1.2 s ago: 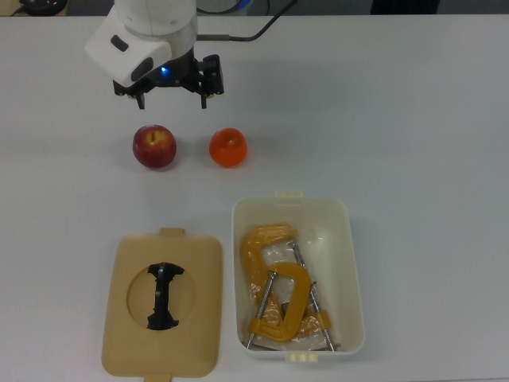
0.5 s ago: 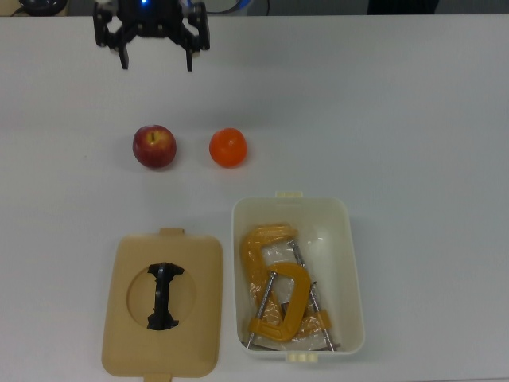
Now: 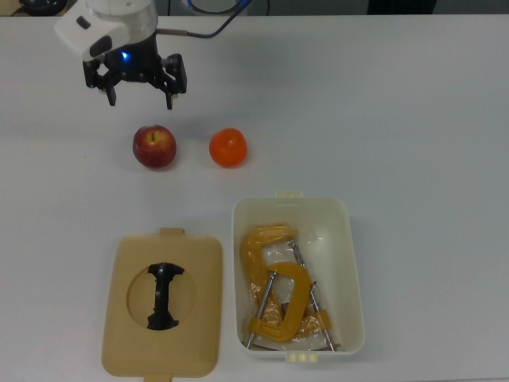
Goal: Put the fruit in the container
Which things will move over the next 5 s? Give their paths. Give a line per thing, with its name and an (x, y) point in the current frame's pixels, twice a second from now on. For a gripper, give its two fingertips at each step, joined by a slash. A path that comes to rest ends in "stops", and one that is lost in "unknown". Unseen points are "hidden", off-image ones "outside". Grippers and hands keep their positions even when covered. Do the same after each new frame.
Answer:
red apple: (154, 146) (154, 146) (152, 147) (150, 154) (184, 176) (239, 203) (282, 227) (315, 245) stops
gripper: (116, 104)/(168, 107) (124, 137)/(172, 139) (128, 145)/(172, 147) (127, 147)/(168, 149) (148, 164)/(195, 165) (222, 208)/(271, 209) (225, 205)/(283, 205) (214, 142)/(267, 142) (203, 131)/(250, 129) (201, 139)/(245, 136) (204, 144)/(239, 141)

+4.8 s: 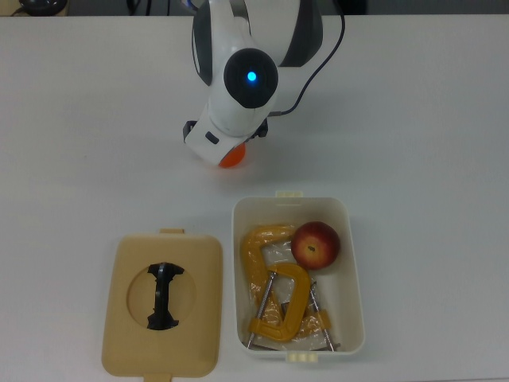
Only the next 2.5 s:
orange fruit: (227, 148) (224, 151) (233, 164) (257, 208) (262, 246) (262, 245)
gripper: (202, 142)/(245, 139) (205, 147)/(238, 142) (212, 156)/(251, 152) (235, 207)/(279, 203) (238, 196)/(294, 193) (182, 121)/(236, 118)

